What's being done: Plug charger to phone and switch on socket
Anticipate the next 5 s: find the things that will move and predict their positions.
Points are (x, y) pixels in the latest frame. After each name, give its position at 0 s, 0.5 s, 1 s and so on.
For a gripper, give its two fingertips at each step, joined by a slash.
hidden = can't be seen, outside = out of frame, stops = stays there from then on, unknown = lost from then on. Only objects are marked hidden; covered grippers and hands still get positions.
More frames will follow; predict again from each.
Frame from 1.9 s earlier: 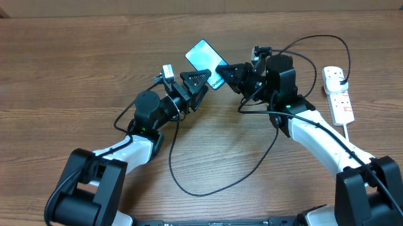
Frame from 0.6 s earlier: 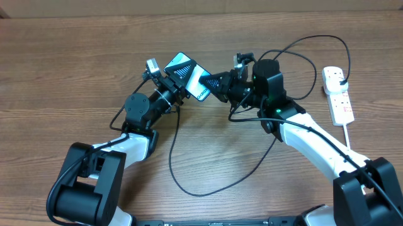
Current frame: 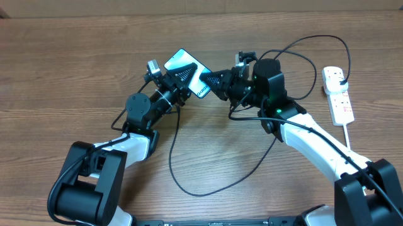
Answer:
Galaxy smartphone: (190, 73) (191, 72) (190, 82) (207, 103) (213, 109) (195, 102) (195, 93) (192, 83) (155, 78) (133, 77) (133, 79)
robot's left gripper: (197, 69)/(195, 65) (197, 68)/(197, 67) (195, 81)/(195, 80) (212, 101)/(212, 101) (217, 107)/(217, 107) (199, 101)/(199, 100) (198, 81)/(198, 81) (198, 82)/(198, 82) (151, 72)/(151, 72) (137, 76)/(137, 75) (138, 76)/(137, 76)
robot's right gripper: (204, 78)/(204, 78) (206, 74)/(209, 78) (263, 62)/(271, 75) (256, 93)/(273, 102) (258, 107)/(278, 117) (259, 111)/(280, 121) (259, 113)/(280, 124) (259, 113)/(280, 124) (203, 129)/(224, 120) (171, 134)/(190, 121) (172, 127)/(187, 118)

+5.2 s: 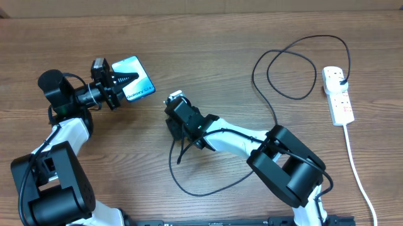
Galaxy smartphone: (133, 79) (133, 80) (137, 80) (174, 77) (199, 71) (205, 59) (206, 60) (205, 61) (202, 60) stops
black charging cable: (271, 110) (275, 109) (278, 104) (288, 104) (291, 104) (285, 107) (280, 104) (277, 102) stops
robot's left gripper: (138, 77)/(138, 77) (138, 77)/(138, 77) (143, 78)/(143, 78) (193, 83)/(193, 82) (207, 59)/(207, 59) (210, 58)/(210, 58) (210, 60)/(210, 59) (209, 60)/(209, 60) stops
robot's right gripper: (172, 122)/(185, 116) (187, 112)/(187, 112) (215, 94)/(215, 94) (263, 101)/(263, 101) (265, 120)/(265, 120) (221, 113)/(221, 113) (212, 102)/(212, 102) (211, 98)/(211, 98) stops

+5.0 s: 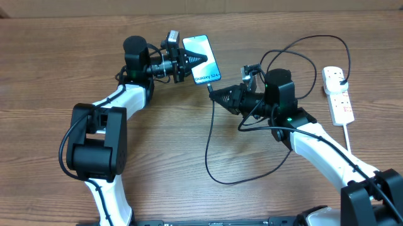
Galaxy smartphone: (201, 60) (201, 60) (201, 60) (201, 59) (201, 59) (202, 59) (202, 59) (204, 60) (206, 61) (209, 61) (211, 62)
robot's left gripper: (207, 59)/(207, 58) (206, 58)/(206, 58) (206, 58)/(206, 58) (206, 58)/(206, 58) (206, 58)/(206, 58) (207, 58)/(207, 57) (208, 59)/(208, 59) (210, 60)/(210, 60) (211, 62)/(211, 61) (213, 63)/(213, 63) (217, 63)/(217, 63)

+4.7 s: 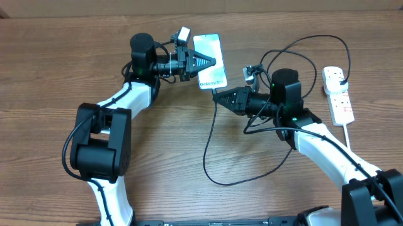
Galaxy smartphone: (210, 62) (211, 62) (214, 67) (214, 78) (203, 82) (195, 99) (189, 106) stops
black charging cable: (276, 102) (276, 103) (276, 105) (277, 108) (278, 109) (280, 113) (280, 116) stops
robot's left gripper: (216, 63)/(216, 63) (218, 64)/(218, 64) (218, 65)/(218, 65) (220, 81)/(220, 81) (208, 74)/(208, 74) (196, 102)/(196, 102) (182, 112)/(195, 104) (160, 125)/(182, 110) (154, 101)/(180, 88) (184, 74)/(213, 69) (194, 74)/(223, 73)
robot's right gripper: (216, 96)/(216, 96) (217, 97)/(217, 97) (217, 99)/(217, 99) (221, 92)/(230, 96) (231, 102)/(242, 103) (231, 105)/(243, 105) (231, 107)/(243, 107) (244, 103)/(256, 106) (304, 77)/(315, 84) (347, 74)/(352, 82) (365, 80)/(365, 80)

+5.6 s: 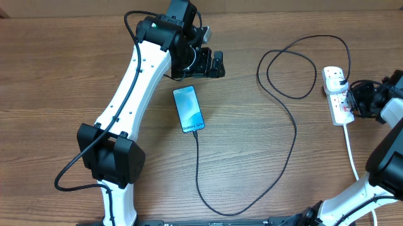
robot's left gripper: (194, 74)/(223, 73) (194, 74)/(223, 73) (194, 74)/(223, 73) (194, 74)/(223, 73) (194, 75)/(223, 73) (193, 77)/(223, 73) (188, 89)/(218, 84) (152, 92)/(197, 108) (129, 101)/(176, 118) (134, 98)/(181, 114) (78, 109)/(131, 114)
robot's right gripper: (350, 94)/(350, 94) (346, 92)/(346, 92) (345, 93)/(345, 93) (336, 95)/(336, 95) (359, 111)/(359, 111) (352, 93)/(352, 93) (278, 110)/(278, 110) (270, 123)/(291, 121) (261, 123)/(294, 120) (253, 119)/(285, 119) (248, 105)/(279, 104)

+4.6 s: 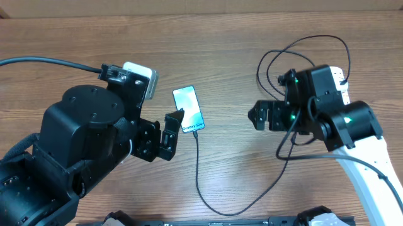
robot's left gripper: (134, 98)/(181, 114) (56, 124)/(111, 127) (55, 185)/(102, 174) (69, 199)/(111, 188) (62, 185)/(106, 174) (62, 147)/(104, 137) (94, 128)/(128, 125) (104, 135)/(133, 130) stops
robot's right gripper: (251, 116)/(283, 116) (251, 103)/(283, 101) (280, 122)/(317, 116) (277, 126)/(313, 121) (277, 126)/(313, 121) (277, 126)/(313, 121) (277, 126)/(313, 121) (277, 126)/(313, 121) (277, 126)/(313, 121) (282, 116)/(318, 113) (280, 130)/(311, 128)

